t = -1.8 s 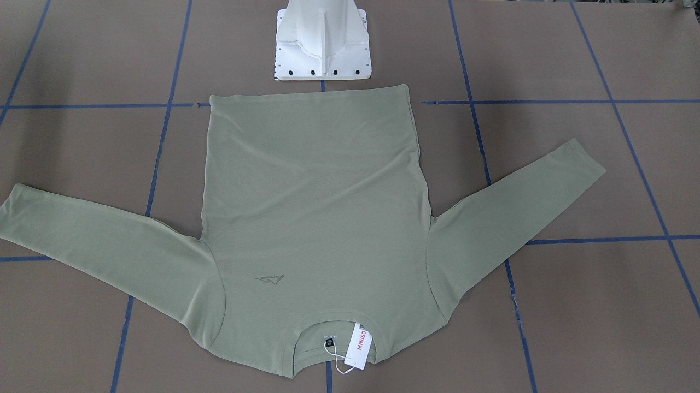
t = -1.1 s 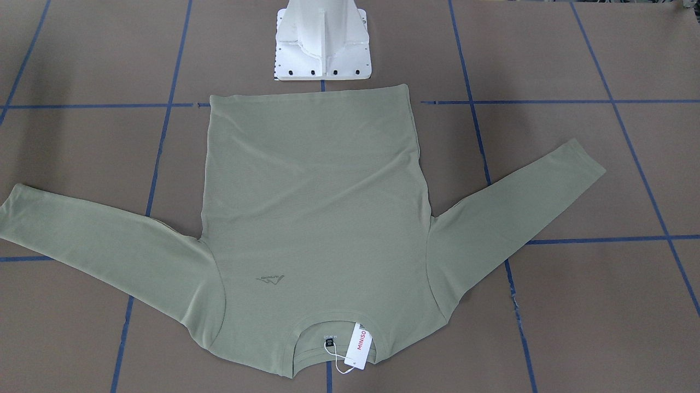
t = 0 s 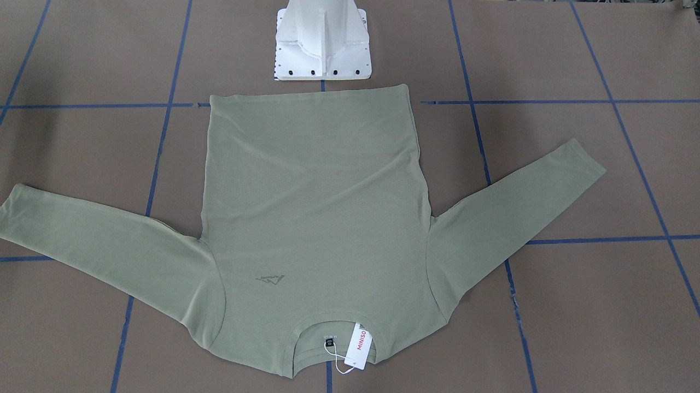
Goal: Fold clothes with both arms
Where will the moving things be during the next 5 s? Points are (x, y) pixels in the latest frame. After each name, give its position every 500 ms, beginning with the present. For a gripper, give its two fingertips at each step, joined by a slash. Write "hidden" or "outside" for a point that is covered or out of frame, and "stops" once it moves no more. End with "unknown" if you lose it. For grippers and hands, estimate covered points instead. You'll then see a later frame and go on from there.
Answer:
green long-sleeved shirt: (314, 230) (314, 230) (314, 230) (314, 230) (314, 230) (314, 230) (319, 231) (331, 231) (338, 231) (342, 230) (346, 229)
robot's right gripper: outside outside (6, 221)/outside (10, 223)/outside (8, 225)/outside (4, 227)/(2, 227) (18, 209)/(16, 209) (119, 191)/(117, 190) (277, 208)/(275, 207) (379, 227)/(377, 227) (415, 216)/(414, 216)

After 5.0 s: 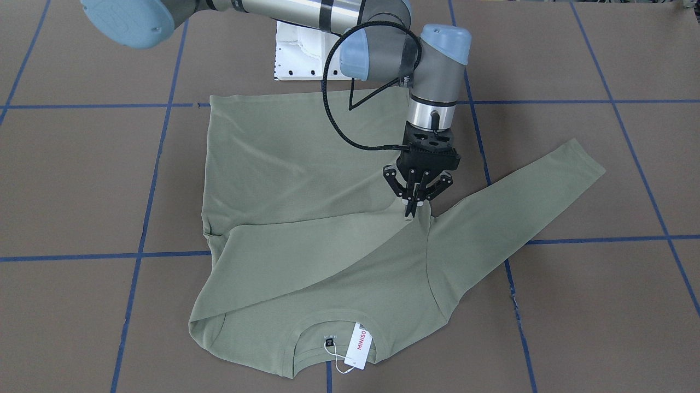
robot's left gripper: outside outside outside outside (686, 160)/(642, 144) (628, 157)/(590, 140) (605, 155)/(571, 139) (595, 156)/(562, 140) (585, 155)/(563, 144) (573, 151)/(572, 150) (577, 182)/(575, 181)
robot's right gripper: (414, 216)/(412, 216) (427, 219)/(416, 218) (457, 221)/(410, 215) (385, 244)/(330, 240) (189, 252)/(128, 260) (31, 219)/outside (5, 197)/outside (3, 197)/outside stops

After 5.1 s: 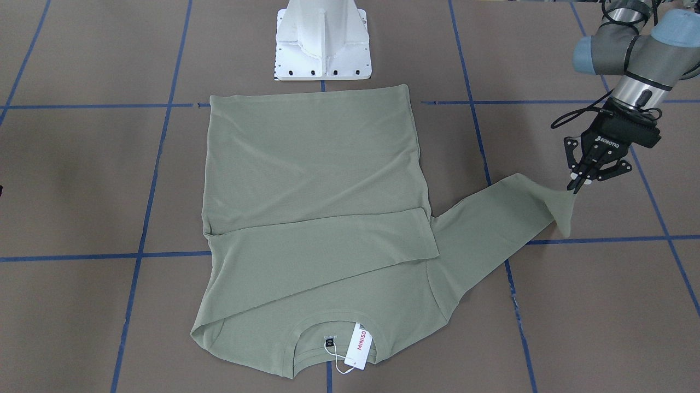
green long-sleeved shirt: (341, 231) (332, 231) (324, 230) stops
robot's left gripper: (570, 192)/(569, 192) (492, 233)/(491, 233) (360, 249)/(358, 249) (276, 229)/(274, 229) (249, 211)/(247, 211) (255, 210)/(225, 196) (337, 234)/(295, 214) (456, 250)/(413, 225) (504, 256)/(462, 228) stops
robot's right gripper: outside outside outside outside outside (8, 197)/outside (100, 216)/(44, 230) (228, 235)/(178, 242) (302, 244)/(263, 246) (306, 240)/(274, 241) (299, 243)/(273, 245)

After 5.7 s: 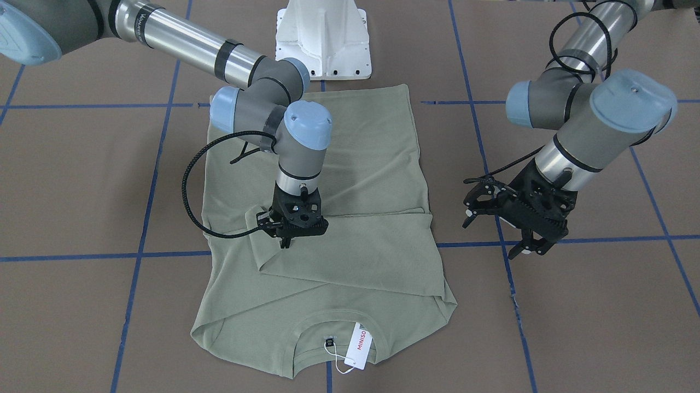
robot's left gripper: (507, 255)/(466, 226) (506, 254)/(465, 225) (504, 251)/(463, 222) (505, 250)/(464, 221) (498, 225)/(457, 201) (459, 157)/(422, 142) (426, 112)/(397, 104) (411, 94)/(394, 92) (413, 96)/(396, 95) (409, 94)/(395, 93) (401, 93)/(398, 93)
robot's right gripper: (284, 246)/(283, 246) (259, 257)/(258, 257) (209, 261)/(208, 262) (209, 263)/(205, 263) (242, 234)/(204, 241) (232, 160)/(191, 162) (229, 106)/(197, 106) (223, 95)/(197, 94) stops

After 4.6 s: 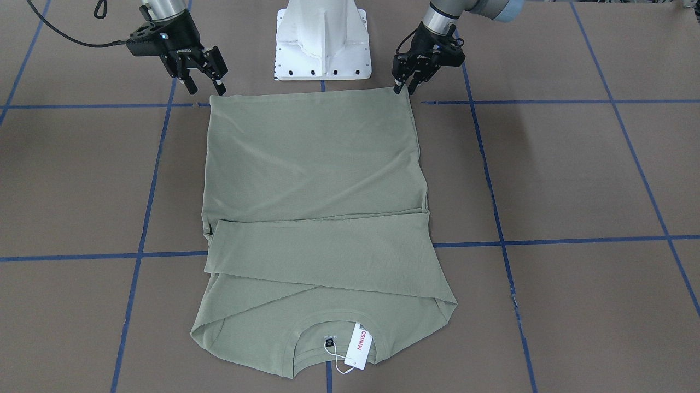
green long-sleeved shirt: (319, 230) (319, 230) (319, 229) (319, 229) (318, 228) (318, 228) (318, 228) (316, 213) (314, 197) (318, 193) (321, 200)
robot's left gripper: (408, 94)/(395, 93) (400, 93)/(398, 93) (392, 83)/(391, 83) (382, 77)/(381, 77) (382, 77)/(381, 77) (382, 78)/(381, 78) (382, 78)/(381, 78) (382, 77)/(381, 77) (382, 24)/(381, 24) (390, 17)/(389, 16) (410, 103)/(409, 103)
robot's right gripper: (223, 95)/(197, 95) (223, 97)/(197, 96) (222, 103)/(198, 101) (218, 109)/(201, 106) (223, 104)/(204, 102) (224, 102)/(206, 100) (223, 104)/(209, 102) (217, 102)/(216, 102) (204, 55)/(203, 54) (198, 49)/(197, 49) (218, 131)/(217, 131)

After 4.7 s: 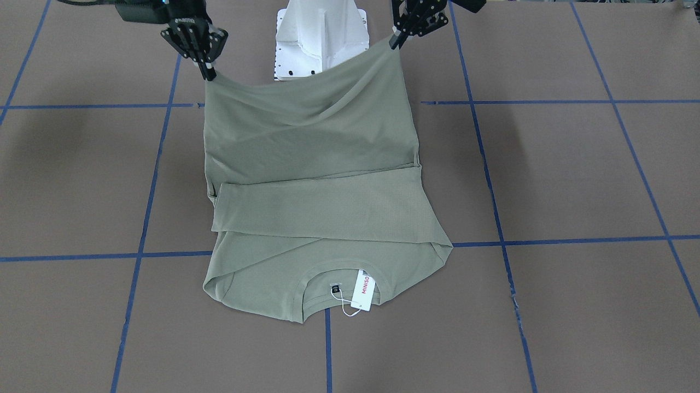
green long-sleeved shirt: (319, 192) (322, 205) (324, 219) (327, 232) (327, 233) (327, 233) (327, 233) (327, 233) (327, 233) (340, 238) (359, 246)
robot's left gripper: (394, 51)/(393, 51) (421, 131)/(420, 131) (444, 197)/(443, 197) (451, 253)/(450, 253) (452, 258)/(450, 258) (453, 248)/(427, 244) (449, 194)/(413, 185) (436, 171)/(405, 164) (426, 165)/(400, 159) (417, 162)/(414, 162) (448, 180)/(447, 179)
robot's right gripper: (213, 83)/(212, 83) (212, 150)/(211, 150) (211, 218)/(210, 218) (209, 270)/(208, 270) (199, 280)/(198, 280) (220, 277)/(195, 271) (235, 269)/(190, 261) stops

